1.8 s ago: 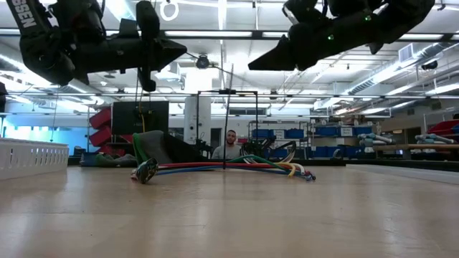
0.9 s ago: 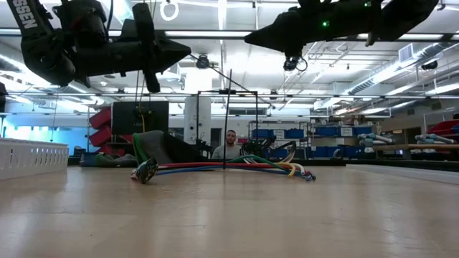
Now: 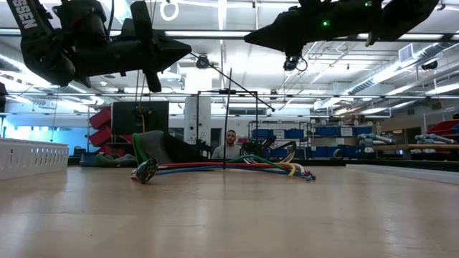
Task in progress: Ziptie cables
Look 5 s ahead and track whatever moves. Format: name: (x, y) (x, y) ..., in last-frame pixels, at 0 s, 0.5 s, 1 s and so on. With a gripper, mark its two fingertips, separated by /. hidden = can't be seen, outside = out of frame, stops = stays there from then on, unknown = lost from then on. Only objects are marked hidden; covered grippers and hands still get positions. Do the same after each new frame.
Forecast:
black zip tie: (226, 77) (227, 76) (226, 34) (224, 24) (221, 14) (219, 4) (217, 2) (212, 4) (207, 12) (210, 21) (213, 30)
robot's left gripper: (191, 47)/(191, 47) (191, 48)/(191, 48) (188, 30)/(188, 30) outside outside outside outside (181, 8)/(181, 8) (189, 19)/(189, 19) (200, 23)/(200, 23) (208, 30)/(208, 30)
robot's right gripper: (244, 38)/(248, 35) (242, 23)/(246, 22) (241, 14)/(245, 12) outside (223, 13)/outside (209, 23)/(209, 4) (209, 8)/outside outside outside outside (206, 6)/outside

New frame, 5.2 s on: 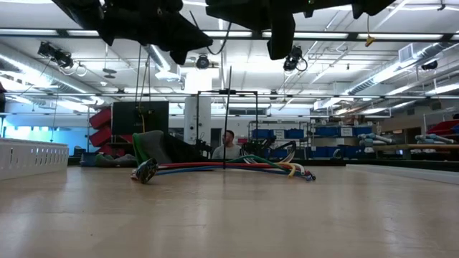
black zip tie: (214, 34) (224, 34) (229, 32) (223, 28) (218, 24) (214, 21) (212, 20) (211, 21) (214, 30) (210, 34) (207, 46)
robot's left gripper: (212, 41)/(212, 41) (227, 41)/(227, 41) (228, 33)/(228, 33) (227, 33)/(227, 33) (224, 35)/(224, 35) (209, 19)/(209, 19) (208, 17)/(208, 17) (208, 16)/(208, 16) (220, 25)/(220, 25) (213, 55)/(213, 55) (218, 74)/(218, 74)
robot's right gripper: (206, 8)/outside (207, 13)/(206, 5) (207, 16)/(207, 10) (210, 20)/(209, 14) (215, 32)/(214, 25) (219, 24)/(215, 18) (218, 18)/(213, 13) (211, 11)/(210, 11) (205, 12)/(205, 12) (206, 19)/(206, 19) (195, 43)/(195, 43)

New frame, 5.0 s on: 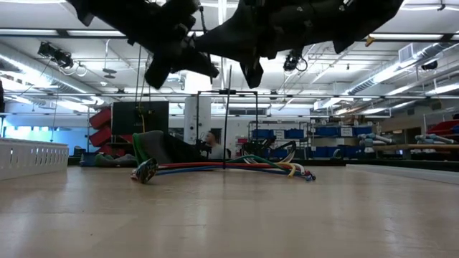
robot's left gripper: (218, 74)/(218, 74) (211, 61)/(211, 61) (210, 57)/(210, 57) (212, 52)/(212, 52) (210, 57)/(210, 57) (209, 59)/(209, 59) (211, 55)/(211, 55) (208, 57)/(208, 57) (208, 53)/(208, 53) (209, 46)/(209, 46) (209, 44)/(209, 44)

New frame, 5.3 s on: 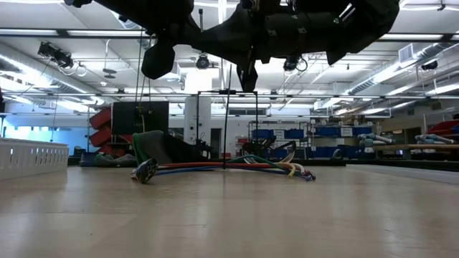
black zip tie: (202, 37) (202, 40) (202, 43) (202, 45) (204, 50) (203, 50) (204, 55) (207, 61) (215, 79) (211, 55) (195, 23)
robot's left gripper: (209, 44)/(209, 44) (208, 46)/(208, 46) (207, 43)/(207, 43) (208, 49)/(208, 49) (208, 47)/(208, 47) (208, 48)/(208, 48) (207, 47)/(207, 47) (211, 64)/(211, 64) (216, 73)/(216, 73) (214, 58)/(214, 58) (187, 33)/(187, 33)
robot's right gripper: (191, 40)/(191, 40) (191, 41)/(191, 41) (193, 52)/(193, 53) (193, 52)/(193, 52) (195, 63)/(195, 63) (194, 60)/(194, 61) (196, 70)/(196, 70) (197, 72)/(197, 72) (207, 89)/(207, 89) (203, 69)/(203, 69) (200, 8)/(199, 9)

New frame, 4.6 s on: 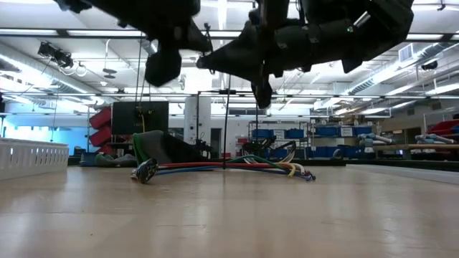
black zip tie: (210, 49) (191, 16) (189, 26) (191, 33) (196, 39) (203, 49) (212, 61) (217, 86) (214, 81) (215, 78) (215, 75)
robot's left gripper: (210, 48)/(210, 48) (184, 33)/(184, 33) (179, 45)/(179, 45) (179, 51)/(179, 51) (183, 58)/(183, 58) (209, 59)/(209, 59) (224, 78)/(224, 78) (228, 107)/(228, 107) (228, 93)/(228, 93) stops
robot's right gripper: (202, 62)/(202, 62) (200, 5)/(200, 6) (200, 11)/(200, 13) (200, 17)/(200, 19) (200, 28)/(200, 28) (202, 39)/(202, 39) (206, 43)/(206, 43) (207, 56)/(207, 56) (207, 58)/(207, 58) (206, 53)/(206, 53) (206, 53)/(206, 53)

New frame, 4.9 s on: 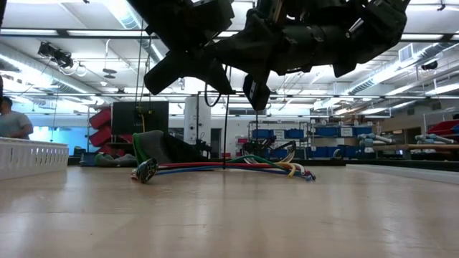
black zip tie: (215, 76) (216, 72) (217, 67) (219, 59) (220, 51) (221, 43) (220, 38) (220, 31) (220, 29) (220, 33) (223, 49)
robot's left gripper: (229, 92)/(229, 92) (230, 91)/(230, 91) (232, 85)/(232, 85) (235, 79)/(235, 79) (234, 73)/(234, 73) (243, 46)/(243, 46) (240, 36)/(240, 36) (236, 34)/(236, 34) (237, 22)/(237, 22) (238, 24)/(238, 24) (238, 26)/(238, 26)
robot's right gripper: (206, 53)/(206, 53) (206, 53)/(206, 53) (205, 52)/(205, 52) (205, 50)/(205, 50) (205, 35)/(205, 35) (206, 26)/(206, 26) (205, 23)/(205, 23) (206, 15)/(206, 15) (206, 17)/(206, 17) (206, 19)/(206, 19) (208, 39)/(208, 44)

